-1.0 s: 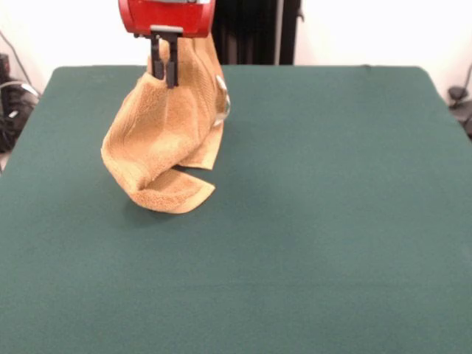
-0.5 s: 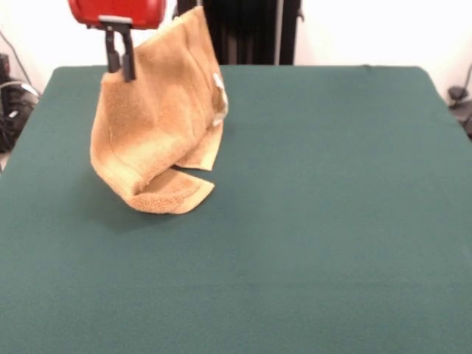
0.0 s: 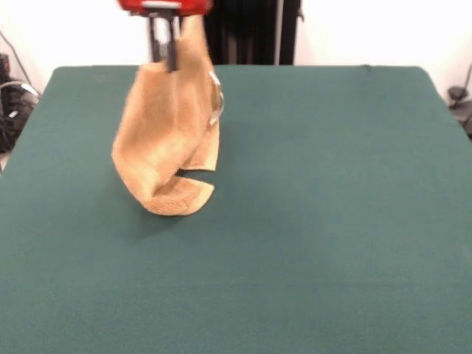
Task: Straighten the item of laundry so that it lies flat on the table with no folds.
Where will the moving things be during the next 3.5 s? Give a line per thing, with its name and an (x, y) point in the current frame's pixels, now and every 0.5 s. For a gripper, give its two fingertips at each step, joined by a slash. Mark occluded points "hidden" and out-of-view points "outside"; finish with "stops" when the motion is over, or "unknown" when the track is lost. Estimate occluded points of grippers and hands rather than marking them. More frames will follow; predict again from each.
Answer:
orange towel: (172, 127) (215, 145) (240, 152) (248, 171) (247, 191) (244, 194) (239, 195) (236, 192)
gripper: (184, 73)/(184, 73) (268, 68)/(268, 68) (308, 77)/(308, 77) (307, 101)/(307, 101) (292, 158)/(292, 158) (257, 187)/(257, 187) (234, 187)/(234, 187) (225, 137)/(225, 137)

